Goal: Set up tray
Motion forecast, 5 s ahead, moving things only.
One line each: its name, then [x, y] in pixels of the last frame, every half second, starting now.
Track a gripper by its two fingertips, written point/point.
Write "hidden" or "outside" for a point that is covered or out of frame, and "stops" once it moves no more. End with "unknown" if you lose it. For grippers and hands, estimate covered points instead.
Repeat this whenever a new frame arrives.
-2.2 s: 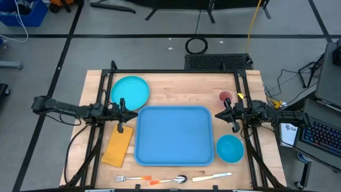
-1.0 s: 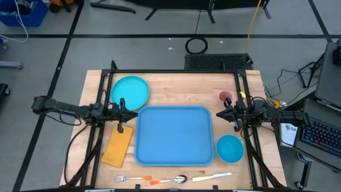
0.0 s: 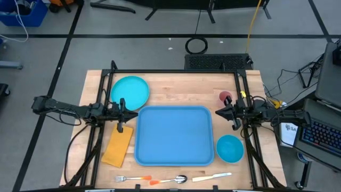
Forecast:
robot's left gripper: [138, 114]/[138, 115] [138, 109]/[138, 110] [136, 108]/[137, 109] [134, 107]/[134, 108] [133, 109]/[134, 111] [131, 108]/[134, 113] [130, 106]/[133, 111] [130, 106]/[132, 110] [130, 106]/[132, 110] [131, 108]/[131, 108] [133, 109]/[134, 109]

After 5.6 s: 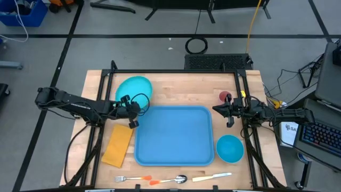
teal plate: [134, 94] [149, 104] [161, 117] [167, 125] [170, 130] [172, 132] [173, 134] stops
robot's left gripper: [140, 110]/[140, 110] [148, 121]/[148, 122] [157, 135]/[157, 135] [165, 145]/[164, 145] [165, 149]/[165, 150] [167, 152]/[167, 153] [166, 152]/[166, 153] [167, 153]/[167, 155] [167, 153]/[167, 154] [169, 143]/[169, 143] [167, 144]/[167, 144]
robot's right gripper: [212, 109]/[212, 109] [212, 109]/[212, 109] [212, 108]/[212, 108] [211, 108]/[211, 108] [211, 108]/[211, 108] [211, 108]/[211, 108] [211, 108]/[211, 108] [211, 108]/[211, 108] [211, 108]/[211, 108] [211, 109]/[211, 109] [213, 116]/[213, 116]

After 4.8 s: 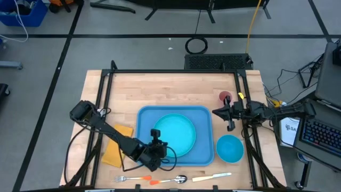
robot's left gripper: [167, 143]/[167, 143] [161, 145]/[161, 147] [149, 142]/[149, 143] [145, 142]/[144, 144] [146, 139]/[146, 141] [149, 133]/[148, 134] [150, 127]/[150, 128] [151, 123]/[151, 125] stops
robot's right gripper: [212, 113]/[212, 113] [212, 120]/[212, 120] [201, 130]/[201, 130] [202, 137]/[202, 137] [212, 147]/[212, 147] [216, 155]/[216, 154] [219, 162]/[221, 160] [227, 155]/[230, 153] [225, 147]/[227, 144] [221, 146]/[223, 143] [217, 150]/[221, 145]

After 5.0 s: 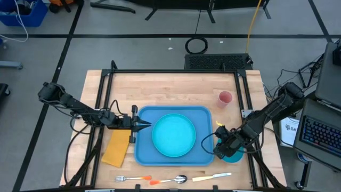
blue bowl: [230, 149] [230, 149] [226, 141] [224, 137] [221, 134] [212, 129] [191, 125] [179, 127] [176, 130] [175, 132] [174, 134]
robot's right gripper: [217, 150]/[221, 145] [215, 153]/[219, 149] [218, 152]/[219, 152] [219, 152]/[219, 152] [216, 146]/[216, 146] [207, 139]/[207, 139] [191, 138]/[191, 138] [183, 140]/[183, 140] [181, 143]/[181, 143] [181, 147]/[181, 147] [181, 146]/[181, 146]

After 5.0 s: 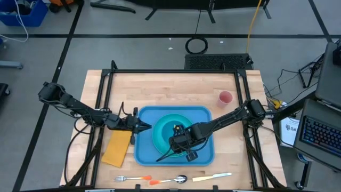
robot's right gripper: [181, 146]/[181, 146] [180, 147]/[180, 146] [179, 148]/[179, 146] [180, 148]/[180, 147] [189, 128]/[189, 127] [198, 114]/[201, 108] [208, 104]/[213, 97] [218, 103]/[224, 98] [218, 104]/[223, 99] [219, 103]/[222, 100] [220, 101]/[220, 101]

